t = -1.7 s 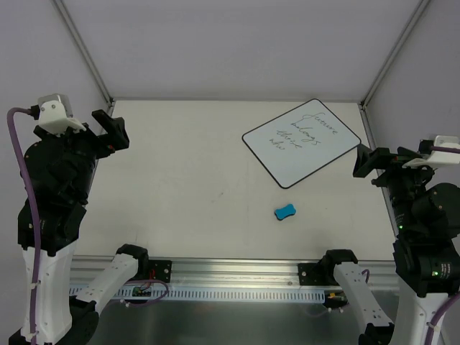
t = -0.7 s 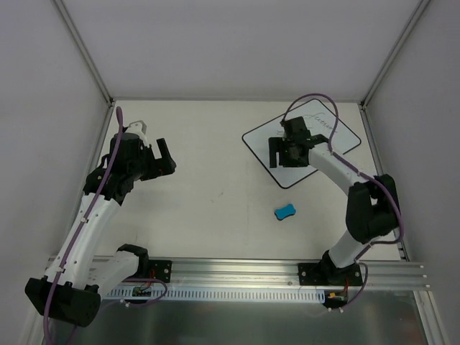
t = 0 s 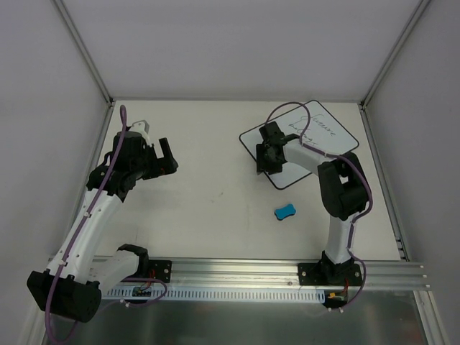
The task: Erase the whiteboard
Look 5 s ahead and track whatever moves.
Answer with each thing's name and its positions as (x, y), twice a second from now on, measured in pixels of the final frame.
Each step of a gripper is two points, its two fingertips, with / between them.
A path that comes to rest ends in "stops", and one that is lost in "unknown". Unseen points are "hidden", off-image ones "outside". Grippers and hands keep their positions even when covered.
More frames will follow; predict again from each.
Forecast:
black-rimmed whiteboard: (299, 143) (268, 163) (237, 183) (235, 185) (235, 185) (235, 185) (235, 185) (235, 185) (236, 184) (239, 184) (243, 184)
blue eraser: (285, 212) (285, 213) (285, 213) (285, 213) (285, 213) (284, 214) (280, 201) (270, 181) (262, 182) (250, 186) (244, 188)
robot's left gripper: (152, 169)/(176, 163) (152, 168)/(176, 163) (149, 175)/(173, 166) (158, 184)/(180, 175) (161, 187)/(183, 178) (162, 189)/(183, 180) (162, 189)/(184, 180) (167, 191)/(184, 184) (176, 188)/(180, 186) (186, 187)/(186, 187) (187, 189)/(187, 189)
robot's right gripper: (258, 174)/(267, 174) (201, 199)/(205, 198) (215, 185)/(230, 181) (277, 199)/(298, 207) (285, 203)/(299, 215) (282, 208)/(292, 218) (283, 210)/(289, 216) (267, 177)/(275, 178) (257, 179)/(265, 178) (255, 187)/(262, 186) (224, 192)/(231, 191)

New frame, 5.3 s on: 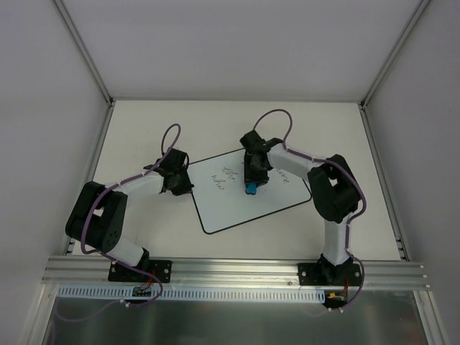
blue eraser: (252, 187) (267, 186) (230, 190) (237, 182) (240, 176) (237, 184) (244, 194) (231, 185) (220, 181) (263, 164) (242, 171)
robot's left gripper: (191, 191)/(191, 191) (193, 192)/(193, 192) (193, 193)/(193, 193) (194, 194)/(194, 194) (195, 195)/(195, 195) (195, 195)/(195, 195) (196, 196)/(196, 196) stops
robot's right gripper: (248, 187)/(255, 187) (263, 186)/(271, 187) (217, 194)/(224, 194) (252, 175)/(258, 177) (250, 172)/(257, 174) (211, 185)/(218, 185) (239, 198)/(246, 198) (232, 183)/(239, 183) (214, 181)/(221, 181) (263, 161)/(270, 163) (244, 168)/(251, 169)

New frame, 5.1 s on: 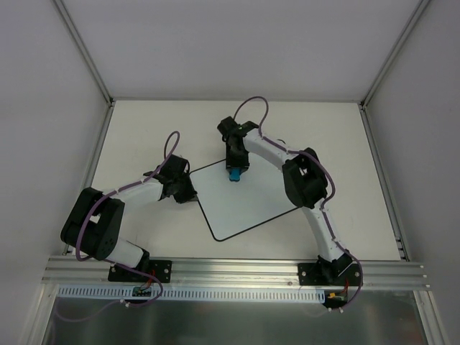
black-rimmed whiteboard: (252, 188) (252, 188) (252, 188) (252, 188) (252, 191) (254, 195) (253, 195) (252, 196) stops
blue eraser: (234, 174) (252, 171) (279, 163) (282, 160) (283, 169) (279, 179) (285, 185) (282, 188) (274, 188) (289, 195) (250, 184)
robot's right gripper: (233, 174)/(240, 174) (210, 185)/(218, 185) (275, 163)/(281, 166) (275, 156)/(281, 159) (290, 175)/(296, 179) (258, 176)/(265, 179) (293, 185)/(299, 189) (264, 184)/(271, 187) (286, 187)/(291, 192) (286, 194)/(292, 198) (248, 182)/(254, 185)

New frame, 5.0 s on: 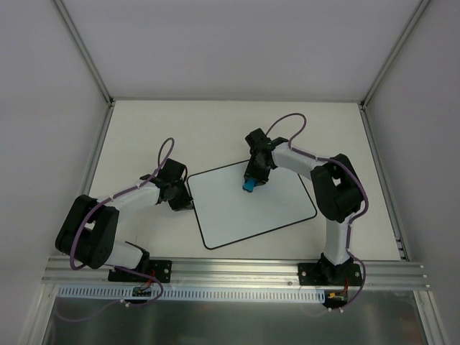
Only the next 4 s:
blue eraser: (250, 184) (254, 187) (257, 191) (280, 182) (331, 167) stops
robot's left gripper: (192, 206)/(192, 206) (193, 207)/(193, 207) (193, 207)/(193, 207) (193, 206)/(193, 206) (193, 206)/(193, 206) (190, 204)/(195, 201) (162, 154)/(187, 150) (88, 119)/(125, 115) (69, 125)/(108, 120)
robot's right gripper: (248, 182)/(254, 185) (278, 198)/(284, 201) (250, 200)/(257, 202) (284, 171)/(291, 174) (329, 164)/(335, 169) (325, 165)/(339, 177) (359, 121)/(386, 136) (378, 120)/(417, 130) (377, 120)/(418, 126)

